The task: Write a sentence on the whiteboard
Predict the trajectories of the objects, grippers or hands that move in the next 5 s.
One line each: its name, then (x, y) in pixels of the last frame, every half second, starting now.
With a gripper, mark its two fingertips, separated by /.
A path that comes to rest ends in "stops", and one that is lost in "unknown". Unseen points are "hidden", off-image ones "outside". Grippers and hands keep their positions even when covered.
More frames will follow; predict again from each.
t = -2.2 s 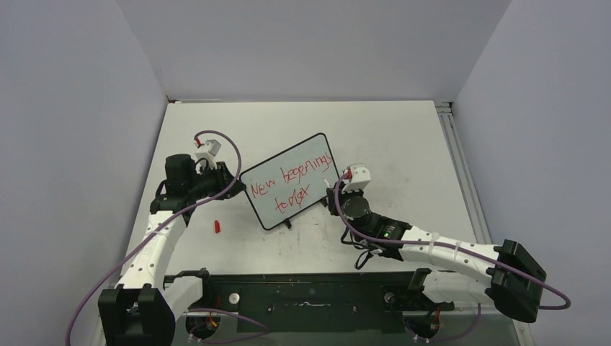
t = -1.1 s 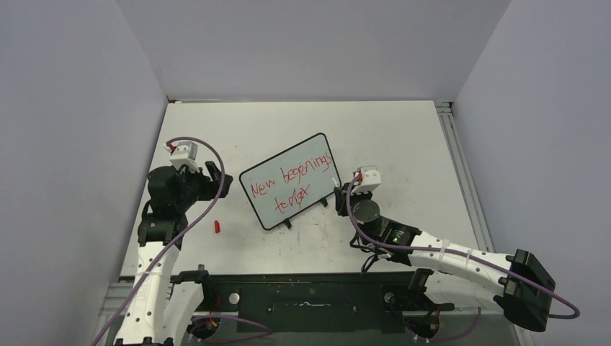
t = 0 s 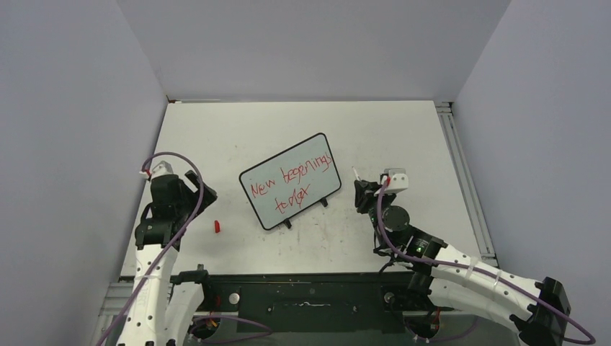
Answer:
red marker cap: (217, 227) (217, 227) (217, 227) (217, 227) (218, 226) (218, 226) (217, 227) hidden (230, 180) (266, 196) (294, 232)
white marker pen: (361, 184) (368, 183) (369, 183) (370, 183) (370, 184) (371, 183) (370, 184) (366, 186) (364, 186) (355, 194) (342, 217)
robot's left gripper: (193, 208)/(213, 192) (205, 233)/(217, 218) (208, 234)/(218, 224) (216, 230)/(224, 225) (216, 228)/(221, 225) (216, 225)/(219, 223) (210, 219)/(213, 217) (206, 184)/(209, 183) (224, 176)/(228, 177) (272, 200)/(274, 202) (293, 232)/(295, 235)
robot's right gripper: (358, 180)/(362, 180) (365, 179)/(370, 179) (366, 179)/(371, 179) (368, 179)/(372, 179) (367, 179)/(371, 179) (368, 179)/(372, 179) (369, 180)/(373, 180) (360, 185)/(364, 184) (360, 178)/(364, 177) (350, 193)/(352, 191) (338, 220)/(339, 219)

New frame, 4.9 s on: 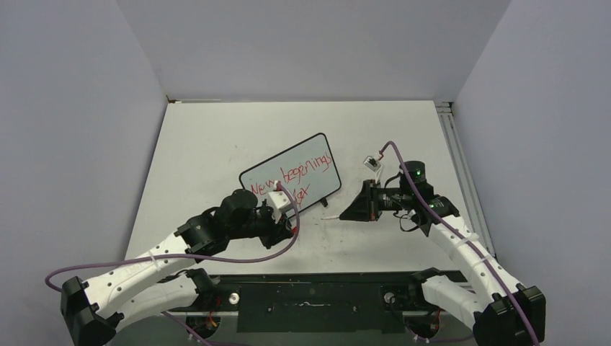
red marker cap: (293, 230) (300, 241) (301, 243) stops
white marker pen: (343, 216) (333, 225) (332, 228) (329, 234) stops
robot's left gripper: (292, 231)/(293, 233) (299, 241)/(300, 244) stops
robot's right gripper: (340, 217)/(341, 216) (331, 226)/(332, 225) (329, 229)/(330, 228) (324, 235)/(325, 234) stops

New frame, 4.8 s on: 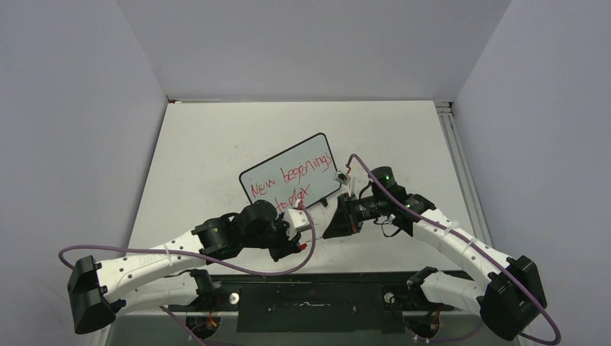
white marker pen: (327, 237) (327, 238) (327, 239) (327, 239) (326, 240) (326, 241) (326, 242) (324, 243) (322, 243) (320, 244) (317, 245)
robot's right gripper: (324, 236)/(325, 235) (324, 239)/(325, 237) (323, 239)/(324, 238) (323, 239)/(324, 238) (323, 238)/(325, 236) (323, 240)/(324, 238) (321, 242)/(323, 241) (318, 243)/(319, 242) (316, 244)/(317, 243) (315, 245)/(315, 243) (311, 246)/(312, 245)

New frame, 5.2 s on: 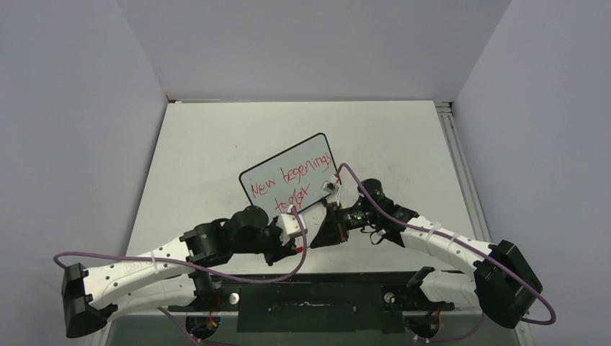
red marker cap: (299, 249) (297, 252) (300, 219) (302, 201) (301, 198) (301, 199) (301, 199) (301, 198) (301, 197) (322, 185) (351, 181)
white marker pen: (316, 246) (314, 247) (319, 219) (322, 204) (321, 201) (321, 202) (321, 202) (321, 201) (321, 201) (339, 192) (363, 193)
robot's left gripper: (296, 247)/(297, 250) (293, 226)/(302, 246) (279, 188)/(295, 195) (290, 188)/(301, 193) (295, 191)/(300, 194) (297, 192)/(300, 194) (297, 193)/(299, 193) (298, 192)/(299, 193) (300, 192)/(301, 193) (294, 193)/(304, 201) (231, 165)/(259, 169)
robot's right gripper: (311, 246)/(311, 245) (310, 248)/(311, 246) (318, 215)/(319, 214) (319, 201)/(320, 199) (318, 202)/(317, 200) (318, 202)/(317, 200) (318, 202)/(317, 200) (317, 202)/(317, 201) (316, 202)/(316, 200) (317, 196)/(317, 194) (361, 191)/(365, 192)

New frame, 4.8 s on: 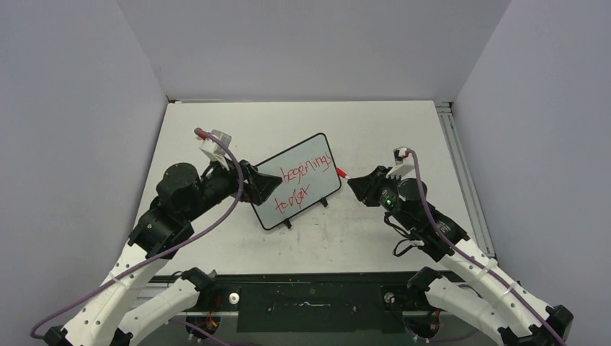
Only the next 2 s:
red marker cap: (341, 173) (374, 199) stops
white marker pen: (355, 184) (381, 213) (378, 216) stops
robot's left gripper: (257, 167)/(281, 177) (201, 183)/(231, 179) (194, 185)/(224, 180) (190, 185)/(221, 179) (176, 183)/(208, 176)
robot's right gripper: (349, 181)/(353, 181) (376, 203)/(380, 205) (375, 205)/(383, 207) (371, 196)/(397, 205) (390, 169)/(421, 175)

